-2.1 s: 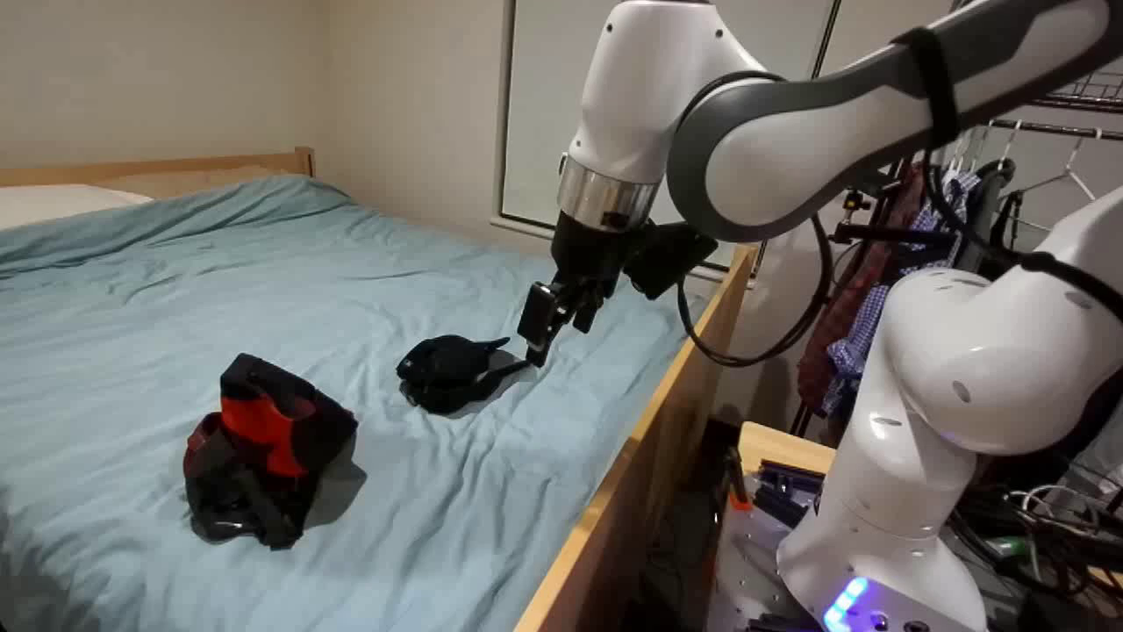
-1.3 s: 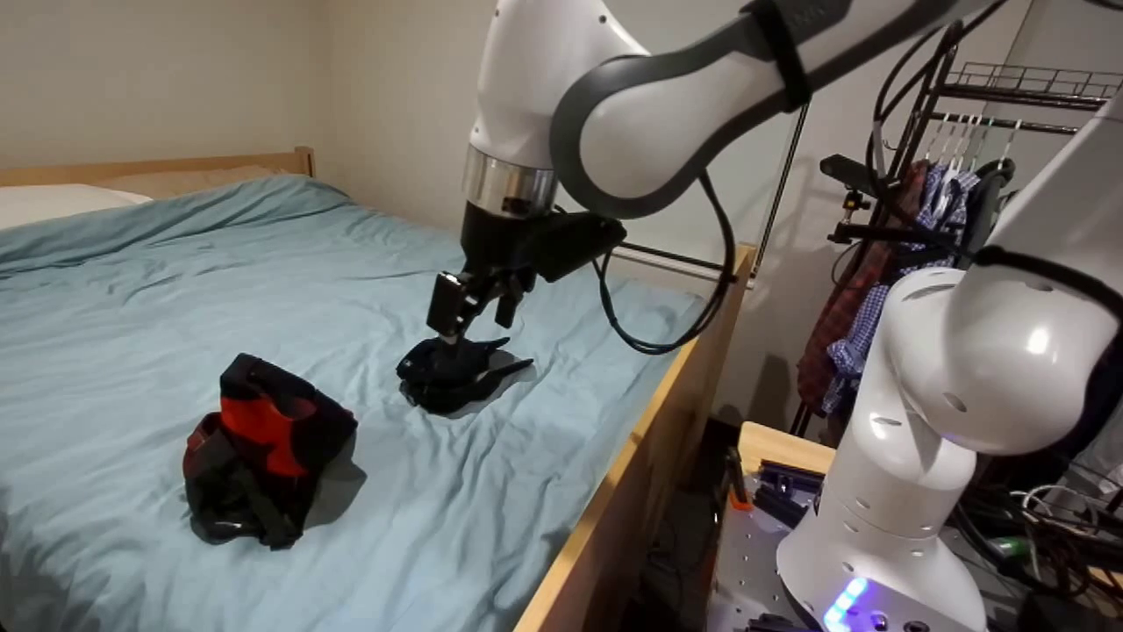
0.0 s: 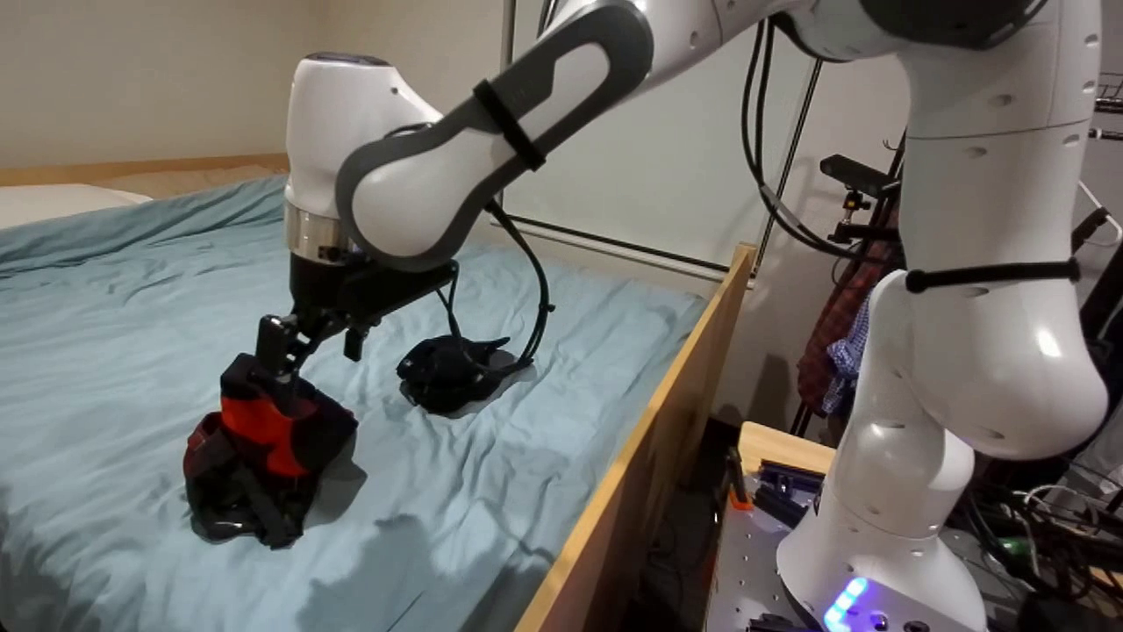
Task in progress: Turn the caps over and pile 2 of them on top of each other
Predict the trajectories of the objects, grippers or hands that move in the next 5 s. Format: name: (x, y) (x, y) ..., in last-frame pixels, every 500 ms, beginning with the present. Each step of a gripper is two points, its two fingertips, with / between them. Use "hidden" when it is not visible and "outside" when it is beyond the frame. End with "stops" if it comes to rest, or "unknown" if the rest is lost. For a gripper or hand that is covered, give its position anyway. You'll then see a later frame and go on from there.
black and red cap: (283, 418) (283, 418) (283, 418) (283, 416) (284, 414) (283, 403) (275, 359) (258, 391) (271, 463) (282, 509) (271, 529)
gripper: (352, 358)/(293, 391) (310, 360)/(249, 392) (287, 363)/(226, 395) (283, 364)/(240, 386) (268, 376)/(255, 382) (265, 355)/(262, 356) (261, 276)/(258, 277) (212, 307)/(208, 308) (247, 371)/(243, 372) (249, 443)/(245, 443) (274, 443)/(270, 443)

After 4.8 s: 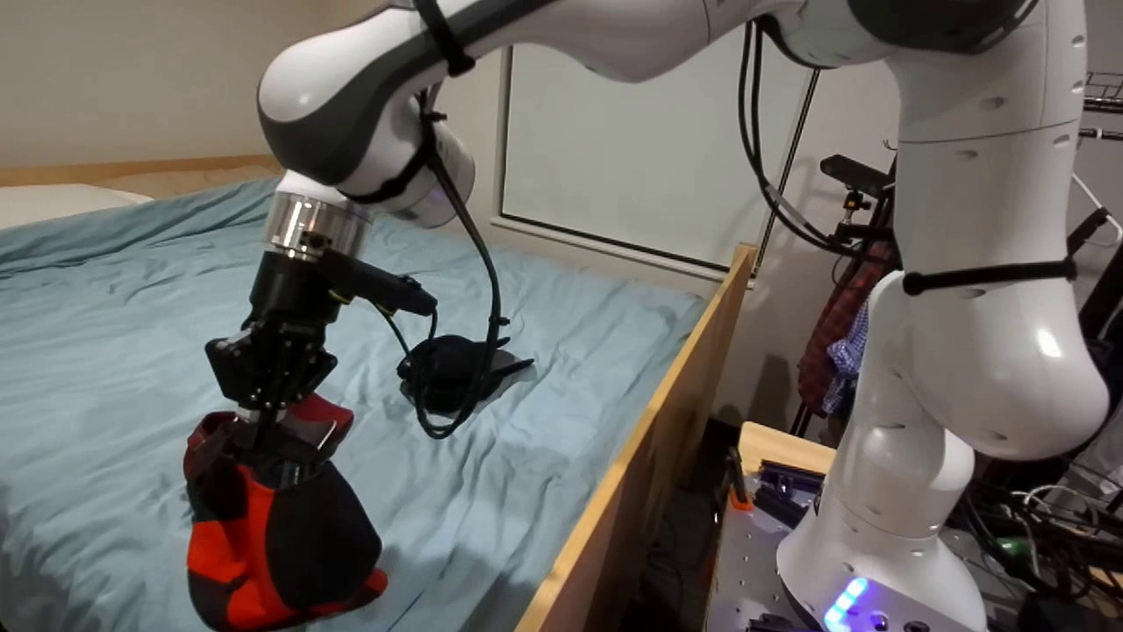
black and red cap: (279, 544) (265, 505) (326, 446) (297, 478) (267, 511) (269, 499) (271, 487) (295, 483) (328, 486) (352, 494) (372, 506)
gripper: (253, 447)/(249, 448) (303, 416)/(300, 416) (321, 360)/(318, 360) (333, 366)/(331, 367) (241, 432)/(238, 433) (207, 457)/(203, 457) (273, 409)/(270, 410) (327, 386)/(325, 387) (376, 393)/(374, 394) (422, 409)/(420, 410) (448, 402)/(436, 411)

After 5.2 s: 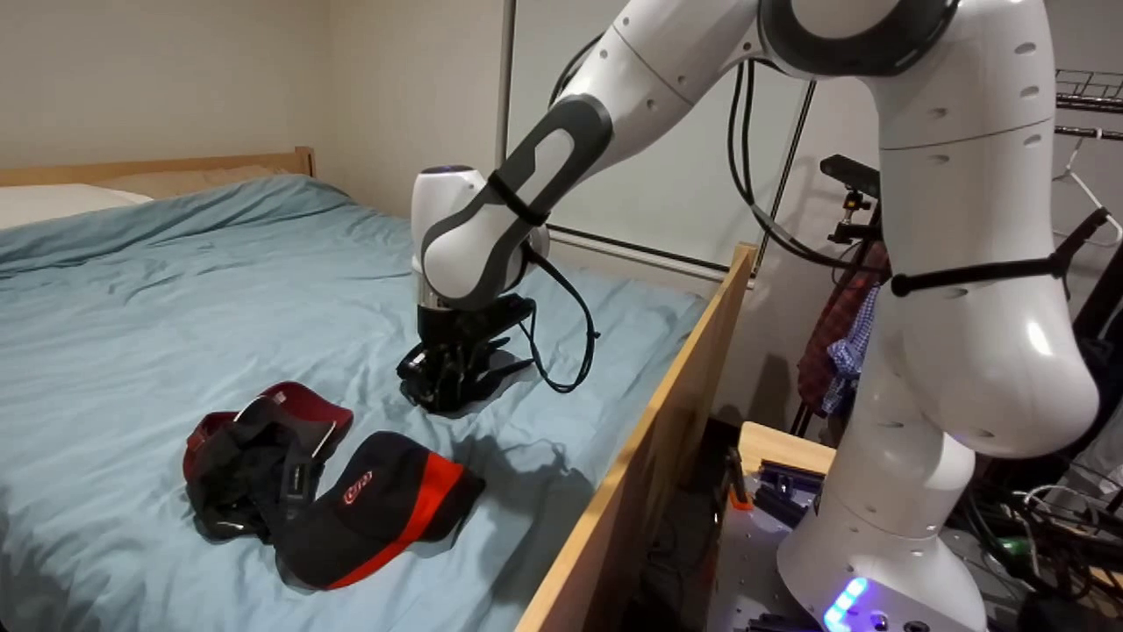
gripper: (453, 395)/(433, 409) (410, 350)/(359, 366) (302, 364)/(230, 388) (281, 388)/(206, 415) (284, 425)/(213, 450) (271, 462)/(199, 486) (265, 465)/(197, 486) (254, 478)/(187, 498) (254, 484)/(190, 506) (253, 486)/(201, 507) (233, 500)/(210, 509)

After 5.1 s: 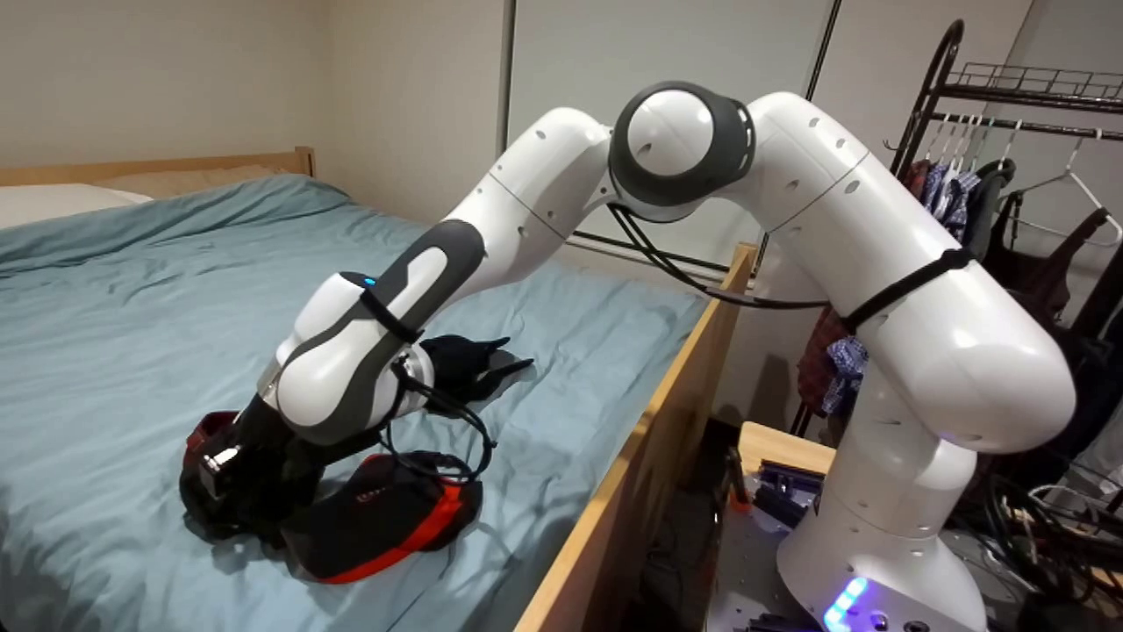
black cap with white swoosh: (249, 481) (182, 492) (74, 507) (42, 526) (115, 558) (206, 550) (272, 526) (314, 515) (350, 509) (385, 502) (389, 502)
gripper: (230, 501)/(211, 509) (152, 488)/(146, 490) outside outside (87, 477)/(77, 475) (186, 468)/(178, 466) (274, 438)/(267, 436) (338, 410)/(332, 409) (399, 411)/(394, 411) (448, 413)/(444, 414) (452, 406)/(437, 409)

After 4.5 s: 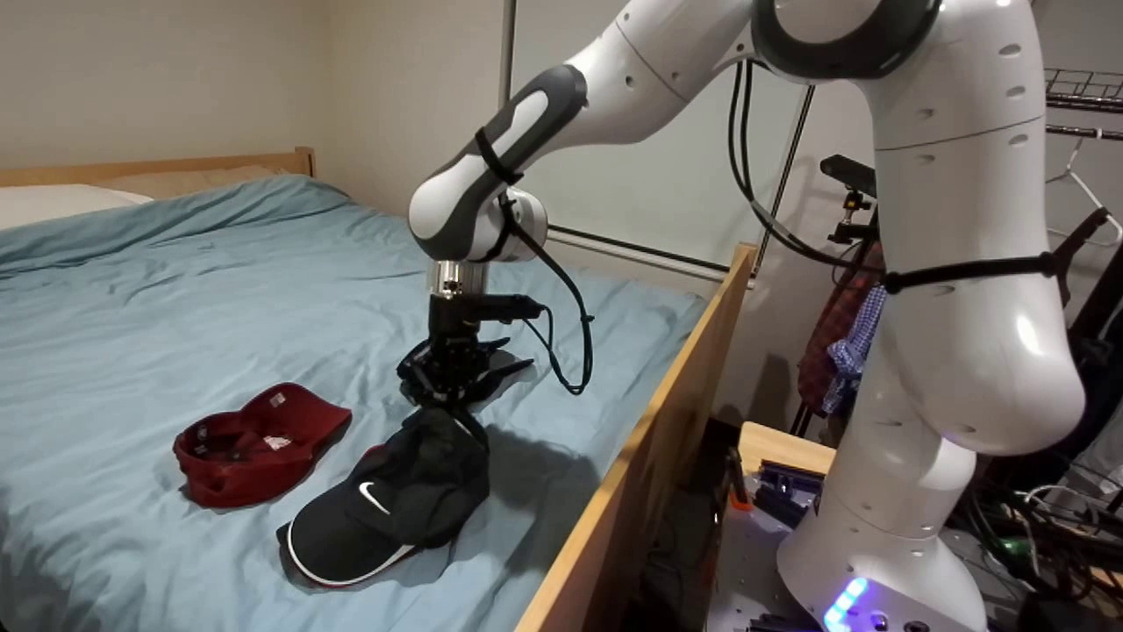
maroon cap: (258, 448) (258, 448) (258, 448) (258, 448) (258, 448) (258, 448) (258, 448) (258, 448) (258, 448) (258, 449) (206, 462)
gripper: (451, 414)/(447, 415) (449, 402)/(433, 406) (377, 354)/(330, 357) (289, 380)/(218, 397) (263, 396)/(193, 422) (267, 405)/(198, 432) (256, 431)/(192, 461) (240, 448)/(182, 479) (221, 464)/(191, 481) (196, 482)/(194, 483) (133, 470)/(131, 471)

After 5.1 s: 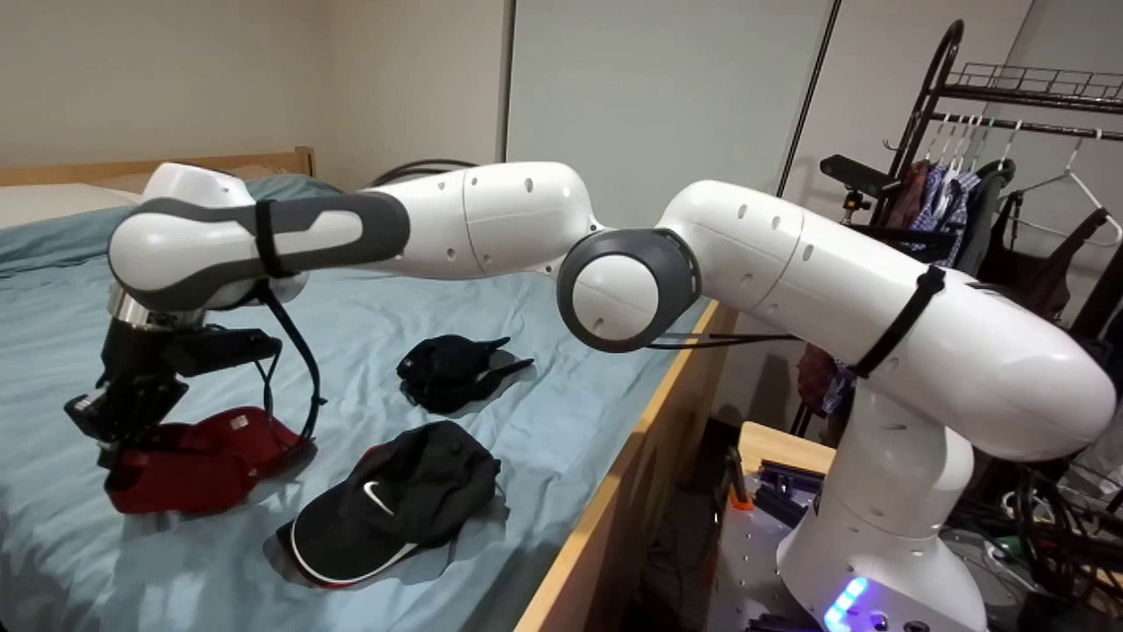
maroon cap: (198, 463) (97, 507) (12, 518) (15, 429) (15, 436) (42, 427) (80, 424) (118, 421) (165, 425) (222, 436) (256, 442)
gripper: (115, 464)/(112, 465) outside outside outside outside outside (130, 329)/(128, 329) (169, 343)/(168, 343) (239, 340)/(239, 341) (307, 327)/(299, 339) (308, 285)/(278, 306)

